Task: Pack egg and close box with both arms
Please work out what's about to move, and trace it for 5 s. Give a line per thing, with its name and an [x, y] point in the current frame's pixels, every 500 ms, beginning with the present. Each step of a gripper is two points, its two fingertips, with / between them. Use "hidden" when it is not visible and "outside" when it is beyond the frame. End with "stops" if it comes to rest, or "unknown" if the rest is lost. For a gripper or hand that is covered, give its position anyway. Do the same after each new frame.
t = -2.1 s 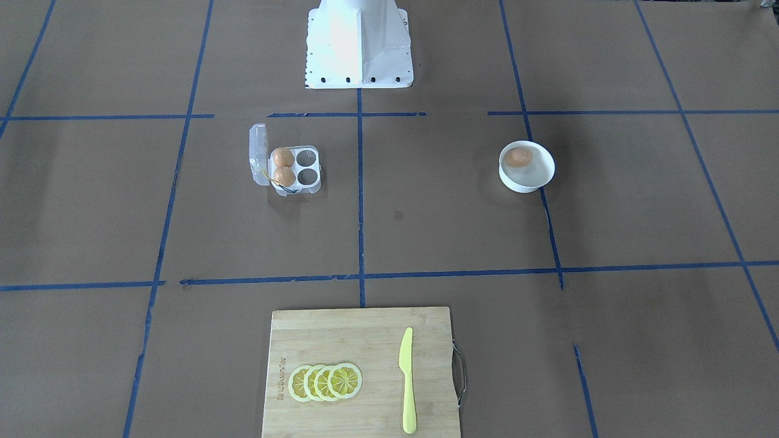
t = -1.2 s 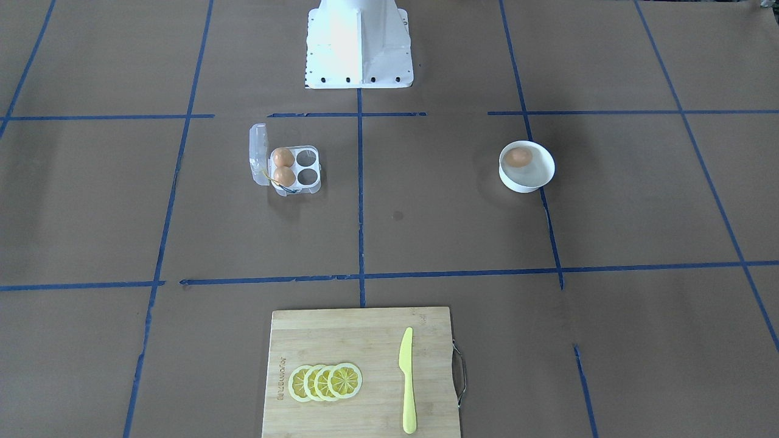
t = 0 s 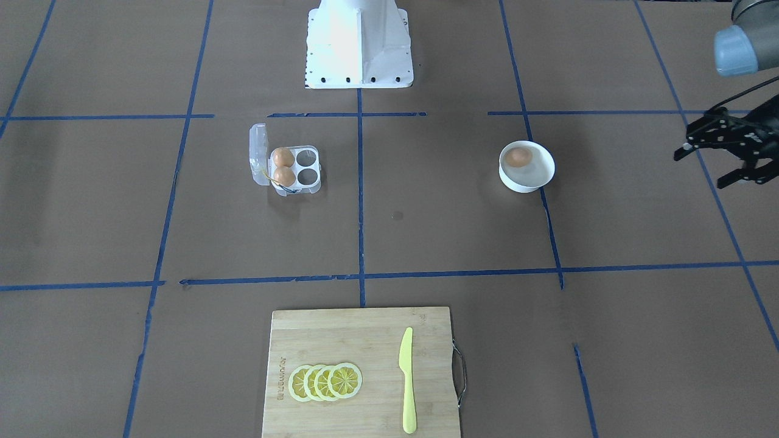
robot's left gripper: [721, 184]/[681, 159] [617, 177]/[587, 142] [552, 173]/[531, 139] [535, 171]/[521, 140] [527, 166]/[515, 137] [532, 170]/[520, 143] [539, 174]/[526, 148] stops

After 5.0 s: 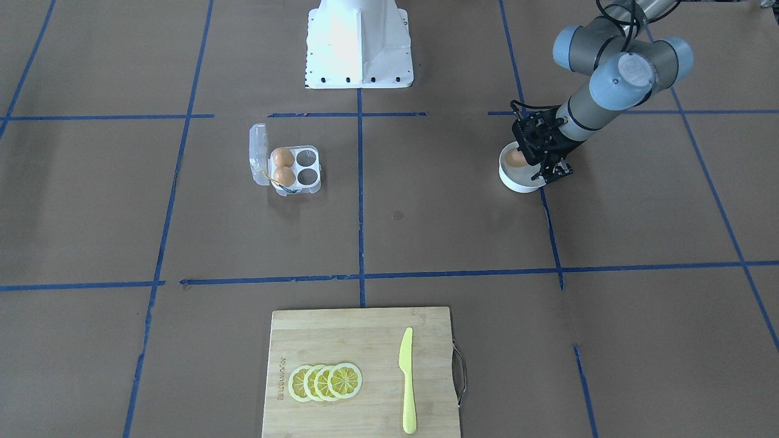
brown egg: [519, 157] [519, 157] [519, 158] [519, 159] [520, 158] [520, 156] [521, 154] [500, 166] [426, 167] [344, 165] [312, 158]
robot's left gripper: [534, 177]/[521, 150] [531, 176]/[518, 149] [529, 175]/[517, 148] [529, 175]/[517, 149] [527, 174]/[517, 151] [526, 168]/[518, 151] [527, 162]/[518, 144] [516, 176]/[501, 159] [438, 181]/[420, 167] [350, 171]/[332, 160] [316, 163]/[297, 152]

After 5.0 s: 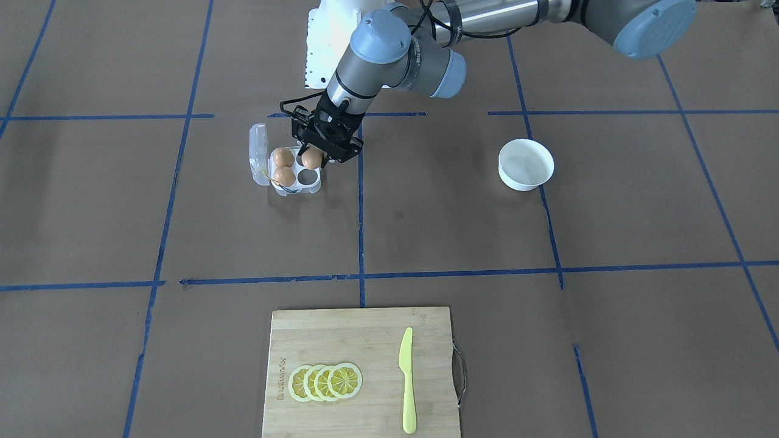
robot's left gripper: [316, 163]/[297, 152] [313, 158]/[294, 148] [313, 160]/[292, 149] [322, 165]/[283, 144] [327, 170]/[287, 149] [398, 186]/[358, 161] [497, 220]/[455, 193] [557, 234]/[514, 206] [563, 236]/[519, 208] [571, 238]/[527, 210] [626, 246]/[579, 216]
robot's right gripper: outside outside outside outside outside [10, 195]/outside [156, 207]/[118, 214] [308, 182]/[271, 188] [362, 162]/[320, 166] [351, 158]/[309, 162] [307, 157]/[267, 156]

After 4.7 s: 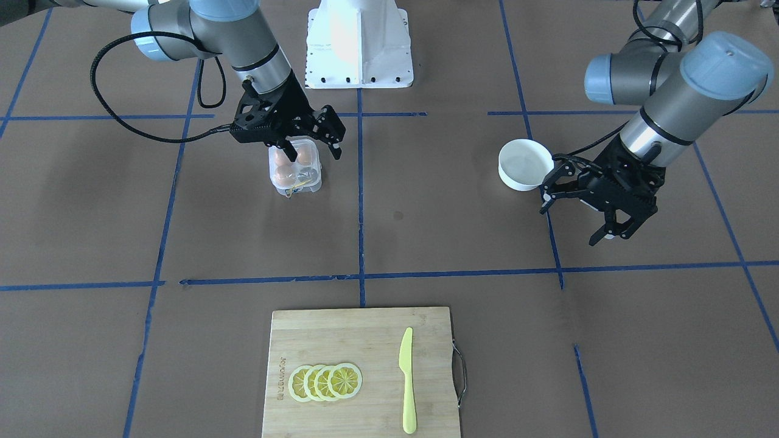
robot's left gripper: [589, 241]/[544, 212] [656, 248]/[608, 218] [714, 252]/[664, 222] outside/[754, 230] outside outside outside outside outside outside outside
robot's right gripper: [338, 156]/[296, 158] [277, 164]/[237, 162] [164, 186]/[118, 186] outside outside outside outside outside outside outside outside

